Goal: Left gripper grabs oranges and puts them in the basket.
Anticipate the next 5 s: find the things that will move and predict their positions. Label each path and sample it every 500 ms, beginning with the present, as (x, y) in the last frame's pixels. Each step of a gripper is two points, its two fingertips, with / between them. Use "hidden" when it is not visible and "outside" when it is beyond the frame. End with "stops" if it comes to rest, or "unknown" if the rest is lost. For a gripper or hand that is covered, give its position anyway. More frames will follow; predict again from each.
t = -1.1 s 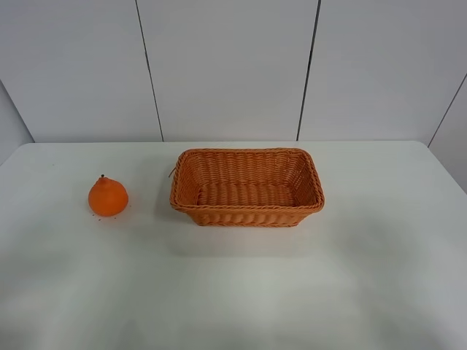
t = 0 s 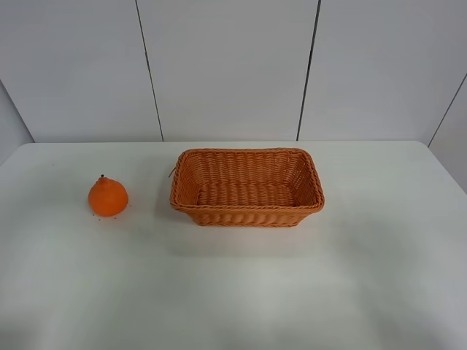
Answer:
orange with knobbed top: (108, 197) (108, 197) (108, 197) (106, 184) (103, 172) (101, 159) (114, 122) (176, 131) (240, 157) (235, 187) (233, 190)
black robot gripper: outside (25, 135)/(73, 132) (77, 160)/(114, 159) (83, 158)/(111, 159) (89, 157)/(108, 159) (95, 156)/(104, 160) (109, 120)/(117, 123) (173, 128)/(179, 131) (237, 152)/(242, 155) (229, 182)/(241, 187) (217, 171)/(249, 180)

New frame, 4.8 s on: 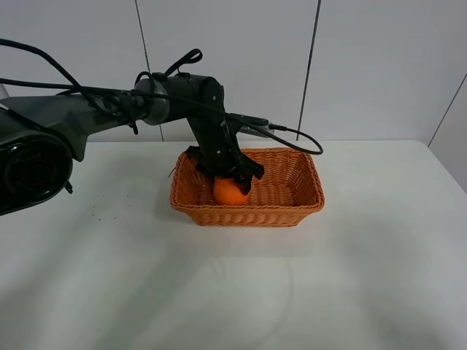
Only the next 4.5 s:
black robot gripper: (215, 185)/(246, 194) (220, 143)/(252, 152) (172, 123)/(203, 130) (98, 127)/(130, 128) (70, 120)/(104, 119) (32, 162)/(60, 160) (0, 201)/(23, 198) outside outside outside

